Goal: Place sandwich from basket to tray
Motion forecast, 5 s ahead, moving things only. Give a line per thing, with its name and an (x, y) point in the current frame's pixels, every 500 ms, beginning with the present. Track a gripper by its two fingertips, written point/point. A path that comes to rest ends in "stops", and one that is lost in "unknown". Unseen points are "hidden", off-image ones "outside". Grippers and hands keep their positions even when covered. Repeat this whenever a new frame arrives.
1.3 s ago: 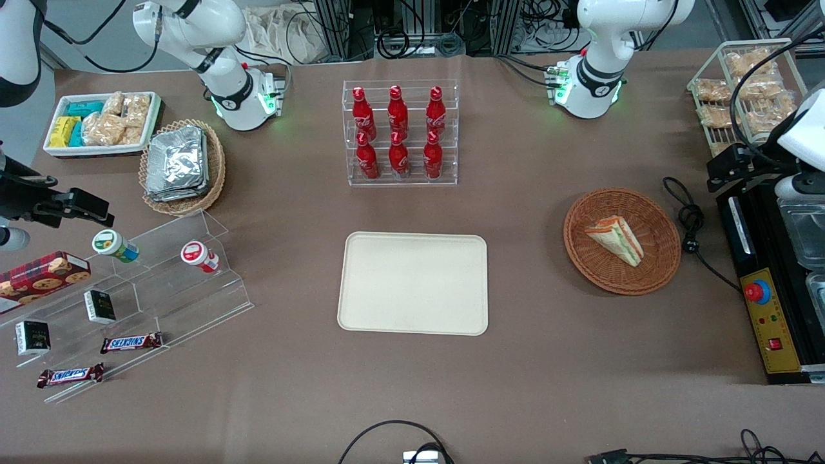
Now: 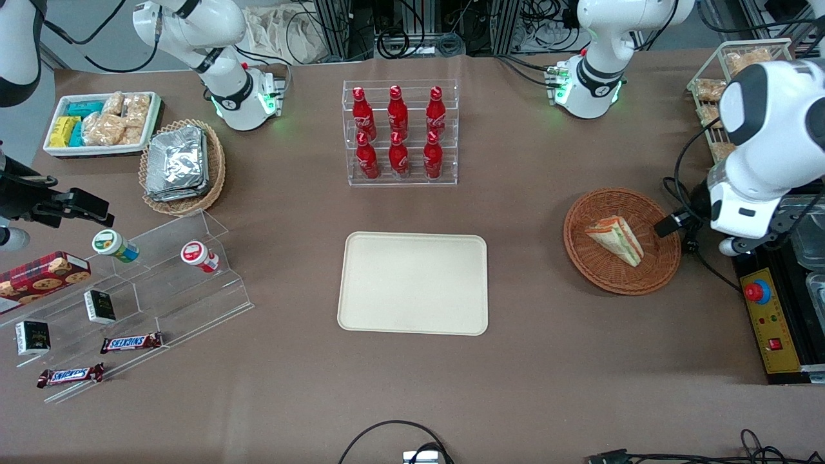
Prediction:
wrapped triangular sandwich: (617, 238) (617, 238) (617, 238) (617, 238) (617, 238) (617, 238) (615, 240) (610, 243) (589, 249) (537, 262) (501, 273)
gripper: (659, 233)/(695, 213) (635, 239)/(663, 216) (617, 241)/(640, 218) (607, 243)/(628, 221) (602, 243)/(621, 223) (605, 239)/(614, 232) (619, 223)/(626, 221) (629, 220)/(637, 221) (588, 227)/(597, 229) (526, 238)/(534, 239) (495, 245)/(503, 246)

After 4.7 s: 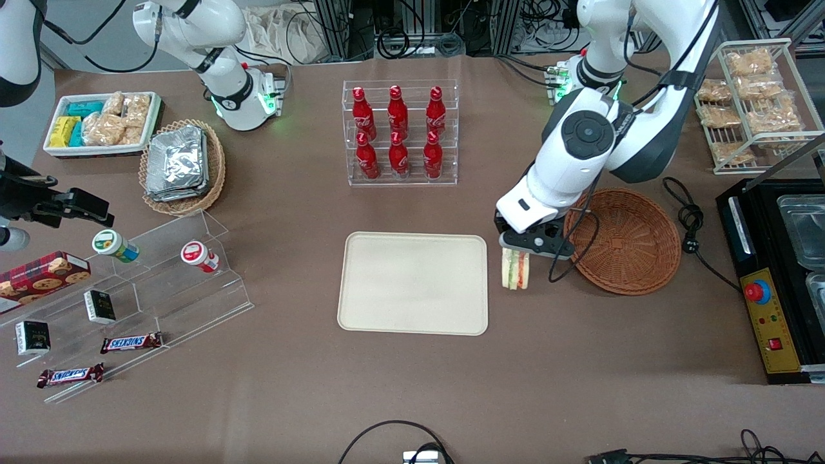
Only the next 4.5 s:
wrapped triangular sandwich: (516, 267) (491, 277) (471, 285) (464, 283) stops
gripper: (513, 241)/(521, 242) (482, 251)/(490, 252) (466, 262)/(473, 264) (463, 268)/(470, 269) (458, 267)/(469, 269) (446, 265)/(480, 270) (455, 279)/(493, 278) (500, 290)/(541, 282) (556, 288)/(600, 274) (580, 285)/(626, 270)

